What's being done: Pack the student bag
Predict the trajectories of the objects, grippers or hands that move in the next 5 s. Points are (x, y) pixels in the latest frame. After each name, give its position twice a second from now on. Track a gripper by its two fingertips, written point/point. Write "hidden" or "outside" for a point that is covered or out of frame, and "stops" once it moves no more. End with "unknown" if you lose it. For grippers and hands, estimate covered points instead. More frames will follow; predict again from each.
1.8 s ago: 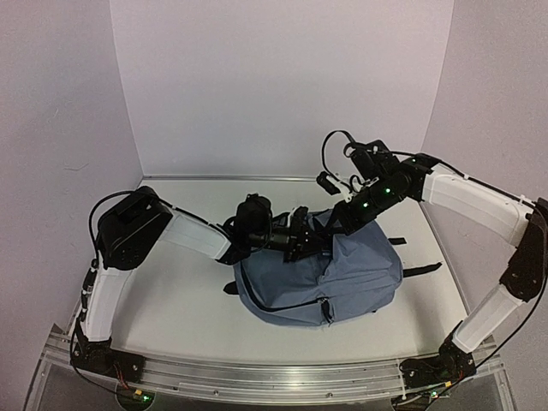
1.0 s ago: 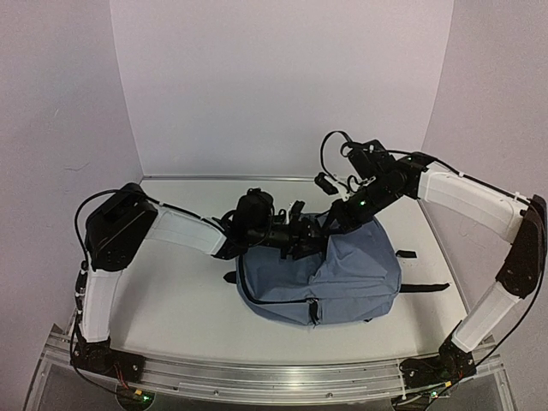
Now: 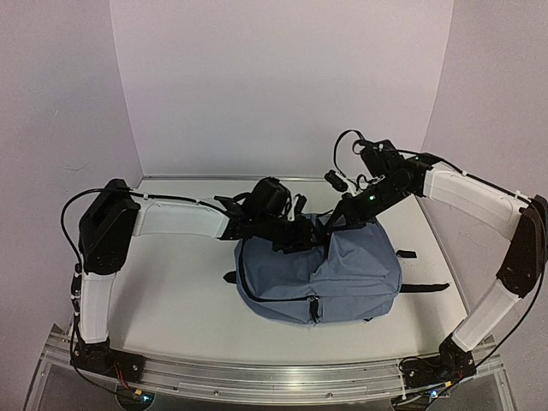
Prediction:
blue-gray backpack: (319, 270) (318, 272) (315, 274) (313, 274) (313, 274) (314, 275) (312, 274) (299, 270) (298, 270) (293, 272) (291, 272)
robot's left gripper: (311, 247)/(323, 243) (315, 247)/(315, 247) (303, 244)/(303, 244) (300, 238)/(300, 238) (267, 247)/(285, 239) (228, 308)/(248, 298) (239, 263)/(239, 262) (236, 207)/(251, 198) (217, 259)/(236, 248) (242, 255)/(247, 250) (223, 206)/(236, 201)
robot's right gripper: (326, 229)/(326, 229) (327, 231)/(327, 231) (326, 238)/(328, 238) (309, 239)/(322, 239) (337, 196)/(357, 193) (335, 223)/(351, 219) (340, 242)/(354, 240) (331, 249)/(341, 247) (331, 238)/(344, 237) (324, 261)/(335, 263) (337, 239)/(345, 241)

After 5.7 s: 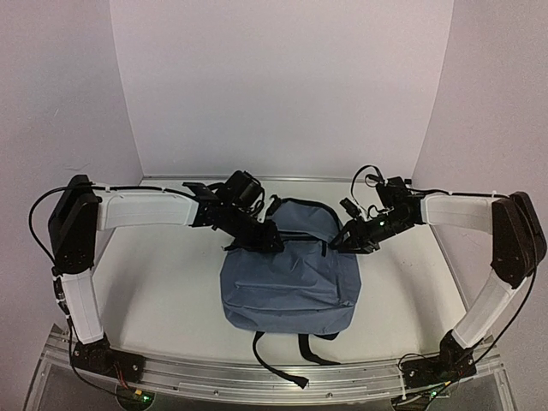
robot's left gripper: (275, 249)/(281, 250) (277, 245)/(286, 247) (305, 241)/(313, 244) (300, 245)/(308, 247) (291, 243)/(300, 245) (279, 240)/(294, 241) (276, 241)/(289, 243) (296, 235)/(310, 239) (304, 245)/(315, 249) (305, 246)/(309, 247) (291, 244)/(291, 244)
robot's right gripper: (331, 246)/(338, 250) (332, 252)/(338, 256) (334, 249)/(339, 253) (334, 250)/(338, 252) (316, 245)/(319, 247) (302, 241)/(307, 243) (319, 220)/(326, 224) (326, 239)/(333, 244) (321, 246)/(328, 252) (321, 249)/(324, 251) (323, 250)/(323, 250)

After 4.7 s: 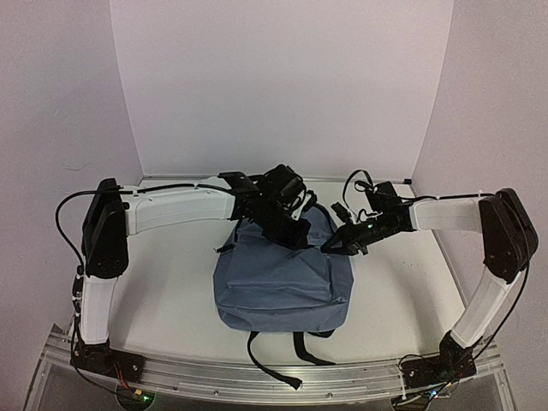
blue-gray backpack: (283, 271) (283, 271) (282, 271) (280, 271) (278, 271) (279, 271) (281, 271) (282, 270) (285, 265) (288, 261) (289, 260)
robot's left gripper: (303, 246)/(304, 247) (285, 245)/(286, 245) (284, 245)/(294, 248) (293, 238)/(307, 242) (297, 242)/(306, 245) (287, 241)/(287, 241) (259, 244)/(259, 244) (231, 240)/(231, 240) (236, 240)/(236, 240) (253, 258)/(263, 260) (208, 200)/(233, 195)
robot's right gripper: (323, 250)/(323, 250) (323, 250)/(323, 250) (318, 245)/(321, 249) (314, 242)/(317, 245) (315, 243)/(316, 244) (315, 244)/(315, 244) (320, 243)/(320, 243) (326, 245)/(326, 245) (329, 245)/(329, 245) (320, 215)/(328, 217) (334, 215)/(349, 220)

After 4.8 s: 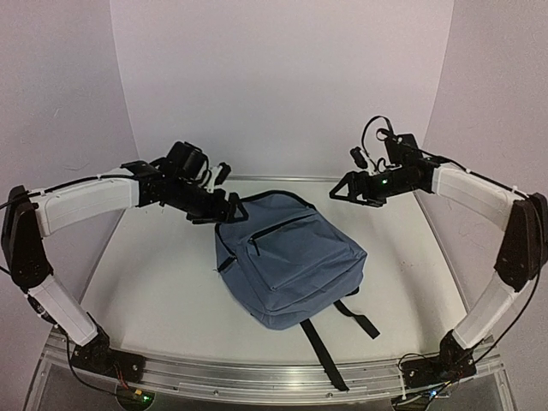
blue-gray backpack: (289, 260) (289, 260) (285, 258) (286, 256) (288, 254) (284, 252) (278, 248) (267, 241) (272, 243) (277, 244) (277, 244)
robot's left gripper: (223, 220)/(248, 218) (216, 196)/(240, 192) (226, 229)/(231, 229) (236, 279)/(251, 281) (212, 197)/(236, 192) (233, 227)/(242, 226) (241, 267)/(243, 267) (187, 215)/(207, 208) (207, 236)/(220, 234) (237, 263)/(241, 262) (224, 252)/(228, 251)
robot's right gripper: (331, 196)/(349, 200) (329, 257)/(344, 262) (318, 241)/(333, 248) (301, 197)/(318, 203) (337, 193)/(356, 198) (341, 264)/(358, 268) (315, 221)/(331, 227) (321, 212)/(340, 220) (323, 244)/(339, 253) (316, 231)/(330, 238) (315, 234)/(329, 241)

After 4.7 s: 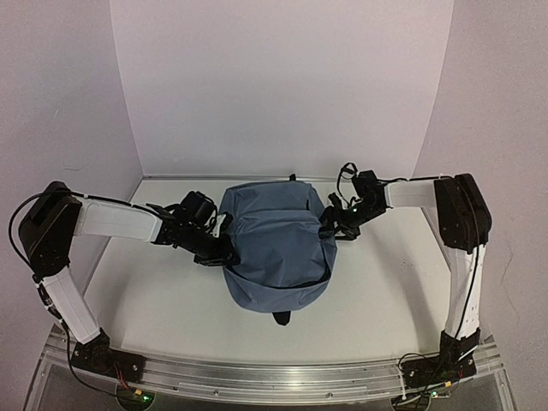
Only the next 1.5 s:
robot's left gripper: (235, 262)/(239, 262) (226, 247)/(231, 246) (212, 236)/(238, 230) (152, 196)/(177, 182)
robot's right gripper: (314, 230)/(329, 238) (314, 230)/(329, 238) (319, 206)/(337, 215) (351, 184)/(370, 190)

